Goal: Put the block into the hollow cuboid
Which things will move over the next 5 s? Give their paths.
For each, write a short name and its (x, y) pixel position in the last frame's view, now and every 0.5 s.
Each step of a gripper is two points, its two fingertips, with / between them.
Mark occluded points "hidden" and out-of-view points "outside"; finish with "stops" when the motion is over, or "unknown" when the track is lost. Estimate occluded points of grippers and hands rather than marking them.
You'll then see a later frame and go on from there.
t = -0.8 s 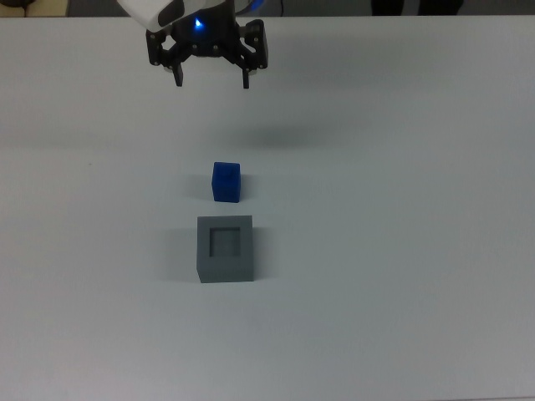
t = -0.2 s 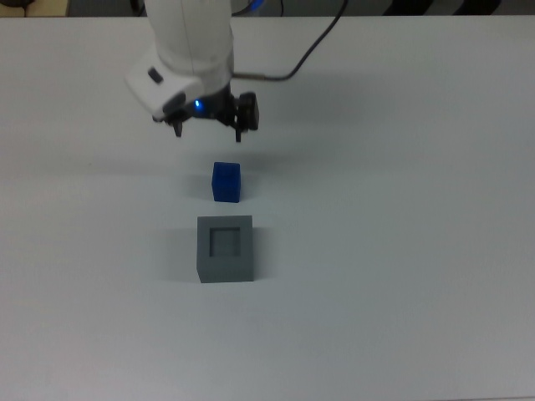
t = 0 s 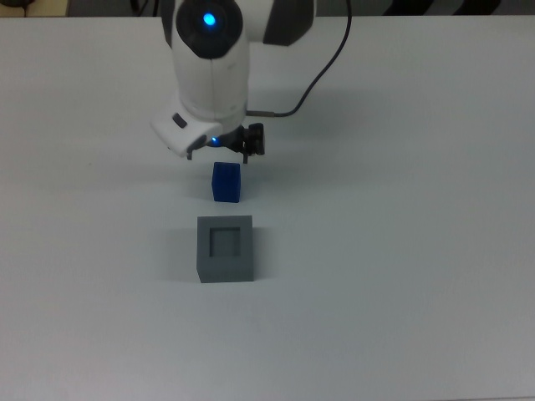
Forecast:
blue block: (227, 182) (227, 182) (220, 176) (210, 174) (209, 211) (221, 228) (221, 230) (221, 224) stops
gripper: (194, 155)/(244, 158) (210, 177)/(258, 178) (208, 177)/(236, 178) (197, 168)/(226, 169) (191, 201)/(223, 199) (209, 223)/(239, 221) (205, 223)/(235, 222) (205, 218)/(235, 216) (197, 215)/(240, 213) (189, 141)/(246, 141) (161, 51)/(224, 53)

